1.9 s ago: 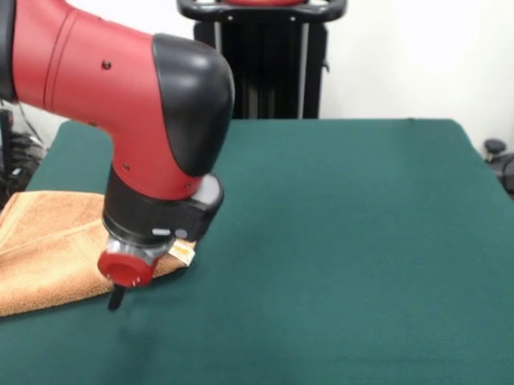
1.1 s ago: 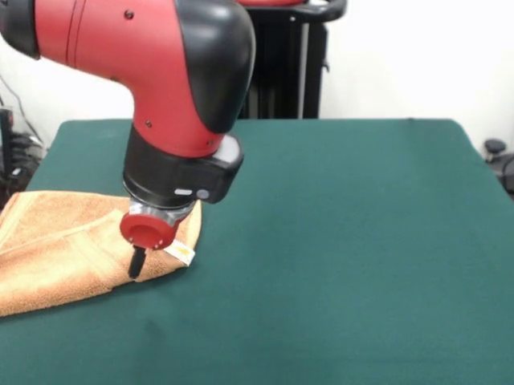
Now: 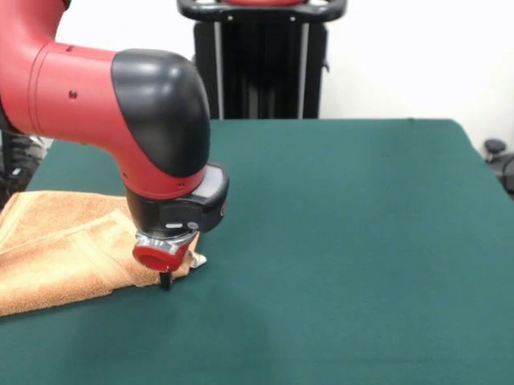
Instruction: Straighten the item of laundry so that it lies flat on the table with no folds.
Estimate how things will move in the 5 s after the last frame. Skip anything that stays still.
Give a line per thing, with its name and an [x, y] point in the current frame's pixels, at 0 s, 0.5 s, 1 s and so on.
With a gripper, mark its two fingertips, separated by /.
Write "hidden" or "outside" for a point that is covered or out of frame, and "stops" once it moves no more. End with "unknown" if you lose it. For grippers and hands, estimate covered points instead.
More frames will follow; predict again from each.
orange towel: [64, 252] [64, 252] [64, 252] [64, 252] [65, 252] [70, 253] [82, 256] stops
gripper: [166, 284]/[177, 259] [164, 285]/[175, 259] [162, 279]/[162, 278] [163, 280]/[163, 280] [165, 281]/[165, 281] [171, 282]/[171, 282] [195, 289]/[196, 284] [235, 302]/[238, 278] [262, 302]/[263, 277] [233, 276]/[237, 251] [181, 257]/[187, 233]

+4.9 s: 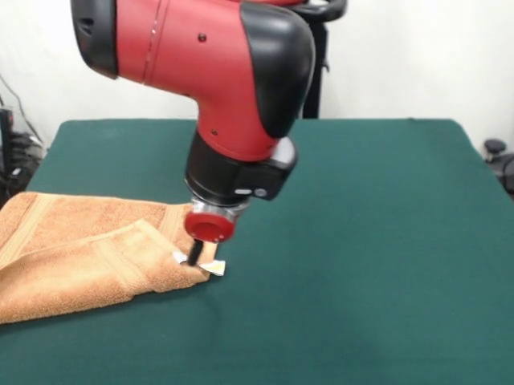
orange towel: [82, 256] [82, 256] [82, 256] [82, 256] [82, 256] [82, 256] [82, 256] [83, 257] [86, 258] [101, 265] [146, 278]
gripper: [189, 260]/[195, 235] [160, 255]/[166, 231] [152, 267]/[157, 244] [147, 272]/[150, 259] [146, 270]/[146, 270] [147, 270]/[147, 270] [149, 271]/[149, 271] [153, 272]/[153, 272] [159, 275]/[159, 275] [176, 281]/[176, 281] [233, 293]/[233, 293]

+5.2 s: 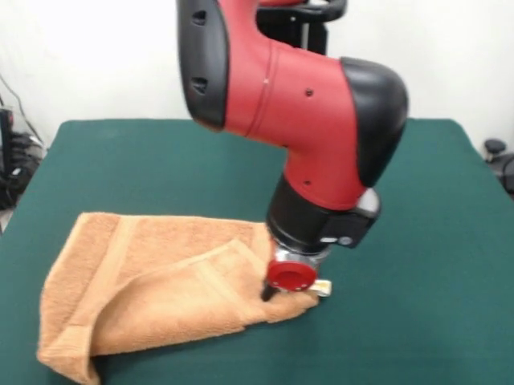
orange towel: [166, 283] [216, 282] [236, 279] stops
gripper: [258, 295]/[258, 295] [317, 283]/[317, 283] [336, 263]/[336, 263] [311, 262]/[315, 248] [307, 266]/[314, 242] [236, 247]/[248, 224] [74, 224]/[92, 202] outside outside [9, 319]/[14, 292] [37, 325]/[28, 299]

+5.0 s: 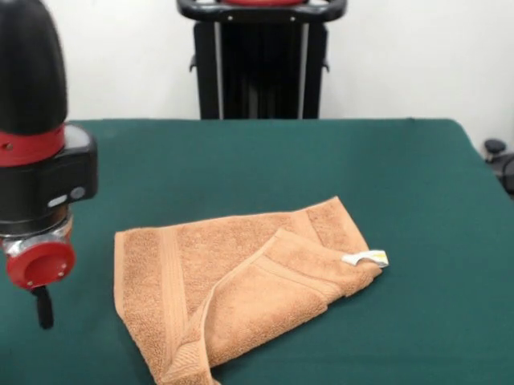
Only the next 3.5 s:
gripper: [38, 325]/[28, 299] [63, 306]/[49, 280] [84, 299]/[70, 274] [108, 290]/[91, 266] [136, 257]/[116, 235] [93, 219]/[76, 198] [5, 130]/outside outside

